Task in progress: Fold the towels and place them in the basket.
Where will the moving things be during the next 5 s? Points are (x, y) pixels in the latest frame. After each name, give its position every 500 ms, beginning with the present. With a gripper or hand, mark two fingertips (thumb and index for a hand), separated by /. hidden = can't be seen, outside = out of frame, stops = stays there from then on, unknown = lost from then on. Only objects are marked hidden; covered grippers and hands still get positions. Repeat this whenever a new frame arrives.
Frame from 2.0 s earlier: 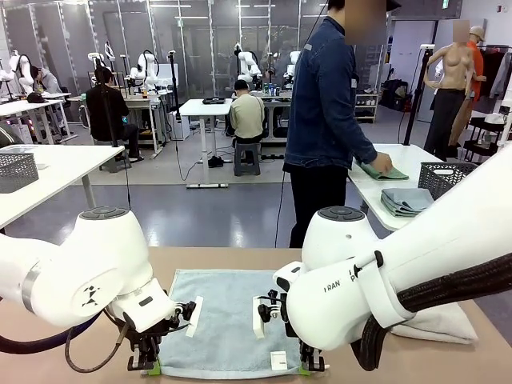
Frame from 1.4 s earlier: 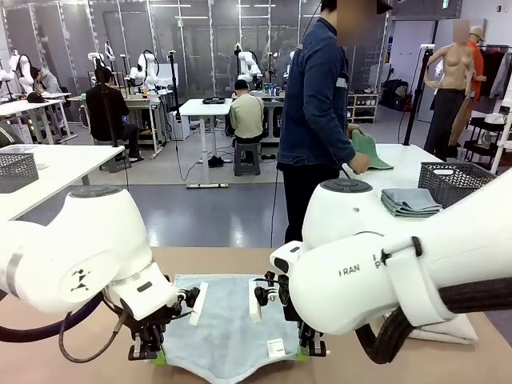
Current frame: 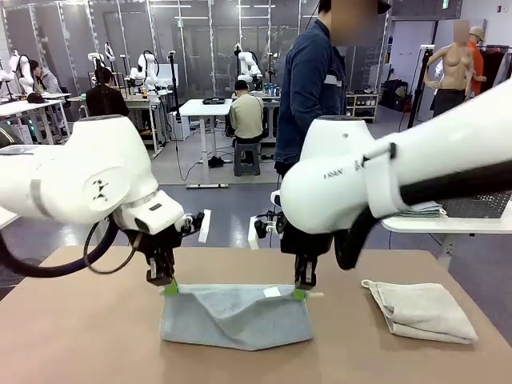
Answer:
hand on the left: outside outside outside outside outside outside outside outside (437, 205)/(426, 210) (421, 208)/(414, 216) outside
robot's left gripper: (173, 289)/(173, 288) (178, 280)/(178, 279) (181, 281)/(181, 280) (181, 278)/(181, 277) (182, 277)/(182, 277) (186, 277)/(186, 276) (187, 282)/(186, 267) (184, 278)/(183, 260) (182, 277)/(180, 256) (183, 276)/(181, 255) (176, 235)/(171, 215)
robot's right gripper: (298, 297)/(298, 298) (295, 281)/(295, 282) (295, 283)/(295, 284) (295, 276)/(295, 277) (294, 283)/(294, 283) (296, 281)/(296, 282) (297, 274)/(297, 287) (296, 263)/(296, 284) (296, 263)/(295, 284) (295, 264)/(294, 283) (306, 275)/(291, 289)

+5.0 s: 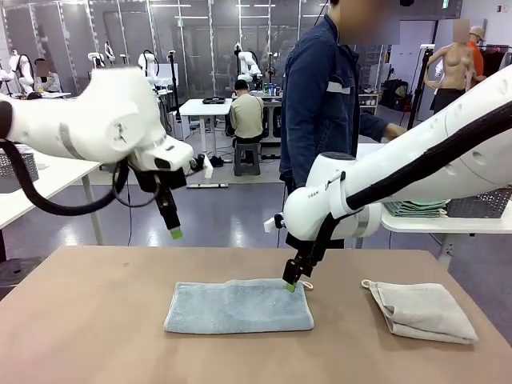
green towel: (414, 198) hidden hidden hidden hidden hidden hidden (414, 128) hidden hidden hidden
stack of blue and green towels: (414, 204) (414, 204) (410, 203) (410, 203) (406, 202) hidden hidden (415, 134) hidden hidden hidden
dark gray plastic basket: (463, 190) (463, 190) hidden (411, 165) (404, 164) stops
hand on the left: outside (316, 204)/(312, 214) outside outside (426, 210)/(421, 217) outside (427, 123)/(424, 134) (428, 120)/(423, 130) outside outside outside
hand on the right: (398, 141)/(410, 137) outside (406, 154)/(416, 154) (382, 159)/(393, 157) (371, 150)/(379, 150) (370, 149)/(379, 147) (378, 151)/(392, 146) (379, 151)/(392, 147) outside outside outside
robot's left gripper: (176, 235)/(171, 215) (134, 206)/(127, 183) (81, 193)/(67, 168) (65, 197)/(50, 171) (40, 169)/(25, 144) outside stops
robot's right gripper: (306, 275)/(291, 289) (316, 287)/(292, 296) (317, 295)/(292, 301) (316, 296)/(290, 300) (318, 300)/(291, 303) (319, 301)/(291, 301) (317, 302)/(289, 302) (316, 305)/(288, 305) (303, 308)/(298, 308) stops

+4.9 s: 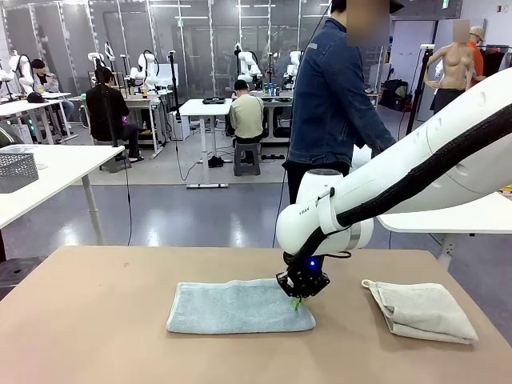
light blue towel: (241, 307) (254, 307) (267, 306) (266, 307) (257, 309) stops
hand on the left: outside outside outside (318, 233)/(313, 240) (322, 225)/(316, 231) (318, 217)/(312, 223) (325, 214)/(319, 220) (305, 218)/(300, 223) outside (210, 227)/(206, 232) (210, 228)/(206, 233)
hand on the right: outside outside outside outside outside outside outside outside (320, 210)/(320, 217) (307, 215)/(308, 221) (306, 220)/(308, 226)
robot's right gripper: (299, 307)/(297, 307) (329, 292)/(327, 292) (318, 267)/(316, 267) (280, 271)/(278, 272) (244, 291)/(242, 291) (244, 293)/(222, 294) (248, 289)/(219, 290) (253, 286)/(219, 286) stops

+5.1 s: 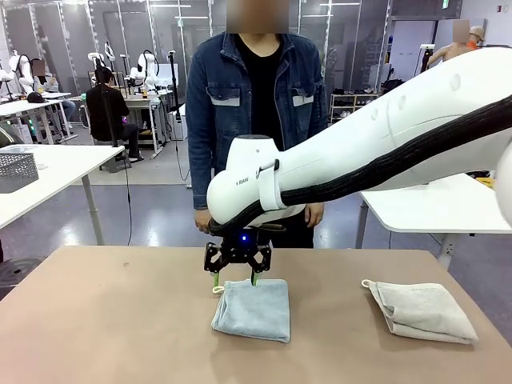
light blue towel: (254, 310) (254, 310) (254, 310) (254, 310) (253, 310) (251, 310) (244, 310) (238, 310) (238, 310) (258, 302) (332, 280)
hand on the left: (210, 228)/(206, 234) (236, 227)/(233, 233) (248, 228)/(244, 234) (252, 229)/(249, 235) (246, 228)/(243, 234) (241, 226)/(238, 233) stops
hand on the right: (306, 221)/(309, 227) outside outside outside outside outside outside outside outside outside (328, 230)/(330, 237)
robot's right gripper: (252, 283)/(217, 282) (286, 277)/(253, 265) (298, 297)/(272, 277) (296, 315)/(272, 293) (289, 317)/(266, 295) (272, 310)/(268, 306) (268, 313)/(264, 309) (262, 312)/(260, 311) (263, 312)/(261, 310) (279, 297)/(278, 296) (346, 263)/(344, 263)

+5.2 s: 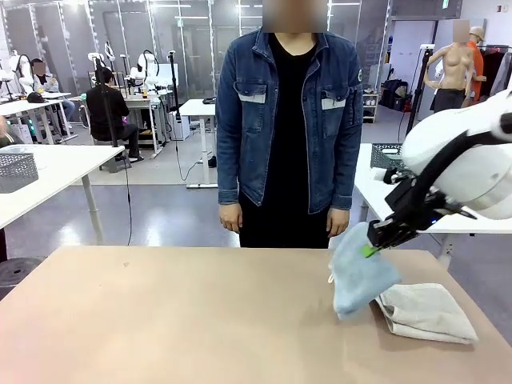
light blue towel: (361, 270) (392, 275) (418, 285) (426, 294) (431, 308) (437, 321) (438, 324) (438, 324) (438, 324) (438, 324) (432, 319)
hand on the left: (242, 226)/(238, 233) (242, 226)/(238, 233) (242, 226)/(238, 233) (242, 226)/(239, 233) (246, 226)/(243, 232) (250, 225)/(246, 231) (255, 227)/(252, 234) (261, 230)/(258, 238) (244, 236)/(241, 243) (227, 242)/(224, 248) (220, 245)/(216, 252)
hand on the right: (328, 230)/(330, 237) (328, 230)/(330, 237) (328, 230)/(330, 237) (328, 230)/(330, 238) (331, 231)/(333, 238) (335, 232)/(336, 238) (339, 235)/(341, 242) (345, 238)/(346, 246) (394, 267)/(406, 275) (443, 295)/(467, 305) (450, 304)/(474, 312)
robot's right gripper: (367, 254)/(365, 254) (400, 252)/(398, 251) (427, 264)/(425, 264) (449, 274)/(431, 274) (458, 278)/(433, 280) (473, 272)/(439, 275) (473, 273)/(439, 276) (473, 273)/(439, 276) (501, 240)/(468, 245) outside outside

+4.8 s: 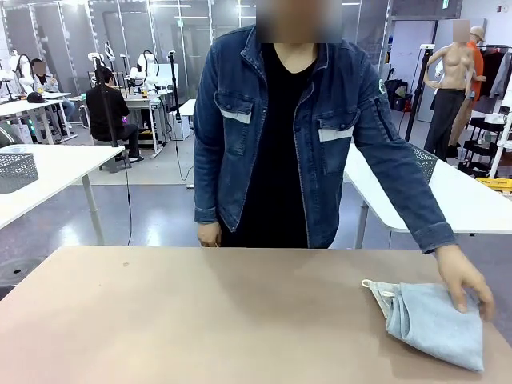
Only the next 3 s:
light blue towel: (438, 324) (424, 312) (392, 233) (411, 152) (406, 158) stops
beige towel: (423, 312) (422, 314) (391, 236) (410, 157) (406, 162) stops
hand on the left: (219, 244)/(215, 250) (221, 246)/(216, 254) (247, 248)/(242, 255) (297, 244)/(289, 250) (330, 223)/(322, 229) (344, 221)/(336, 227) (350, 221)/(342, 228)
hand on the right: (462, 311)/(486, 318) (432, 292)/(456, 302) (391, 202)/(401, 204) (382, 146)/(399, 137) (384, 148)/(396, 148) (391, 140)/(403, 132) outside

